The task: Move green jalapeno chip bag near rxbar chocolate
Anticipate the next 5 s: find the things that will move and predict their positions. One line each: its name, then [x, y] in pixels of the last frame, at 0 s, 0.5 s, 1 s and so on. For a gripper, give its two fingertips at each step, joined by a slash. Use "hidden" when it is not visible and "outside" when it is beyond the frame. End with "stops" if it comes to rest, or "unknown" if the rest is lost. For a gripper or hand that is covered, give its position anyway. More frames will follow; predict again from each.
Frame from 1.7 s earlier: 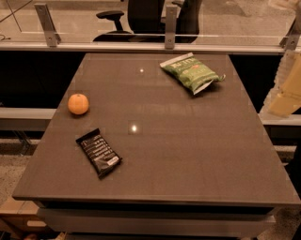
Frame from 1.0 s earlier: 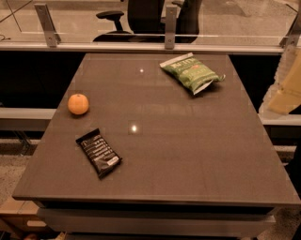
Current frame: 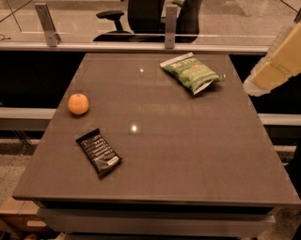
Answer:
robot gripper: [248, 90]/[299, 47] [244, 82]/[299, 44] [242, 72]/[299, 40] [235, 59]/[299, 34] [218, 53]/[292, 33] [201, 54]/[276, 39] [191, 58]/[260, 49] [187, 61]/[250, 57] [187, 66]/[248, 61] [186, 70]/[243, 65] [183, 74]/[237, 67]

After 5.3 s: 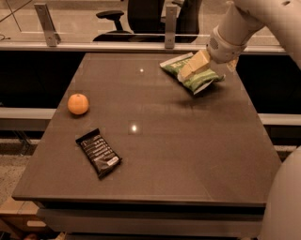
green jalapeno chip bag: [191, 73] [191, 73] [191, 73] [191, 73] [189, 71] [189, 70] [190, 68] [190, 68] [189, 68] [187, 68] [187, 66]
robot gripper: [181, 79]/[231, 70] [177, 83]/[225, 73] [174, 86]/[219, 74] [179, 87]/[217, 76] [185, 88]/[211, 77] [189, 86]/[207, 78] [193, 84]/[203, 78] [193, 84]/[203, 78] [193, 83]/[204, 77] [195, 82]/[205, 76] [196, 80]/[206, 74]

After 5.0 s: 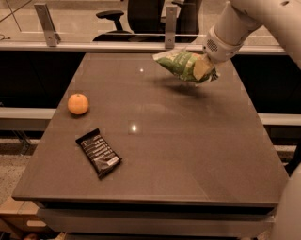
green jalapeno chip bag: [187, 66] [189, 67] [191, 70] [188, 76] [184, 83] [175, 89] [168, 95] [164, 101] [161, 112] [156, 124] [149, 136]
robot gripper: [196, 80]/[206, 74] [200, 82]/[210, 75] [204, 87]/[213, 80] [203, 94]/[212, 86] [199, 102]/[208, 93] [191, 110]/[200, 101] [184, 117]/[192, 107] [179, 125]/[187, 115] [174, 137]/[182, 126] [168, 150]/[176, 138] [162, 162]/[169, 150]

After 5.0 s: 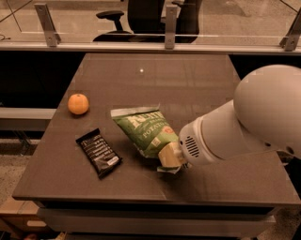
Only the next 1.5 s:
green jalapeno chip bag: [149, 136] [143, 141] [143, 141] [141, 146]
robot gripper: [162, 162]/[169, 150] [158, 168]/[165, 156] [158, 168]/[165, 156] [148, 172]/[170, 147]

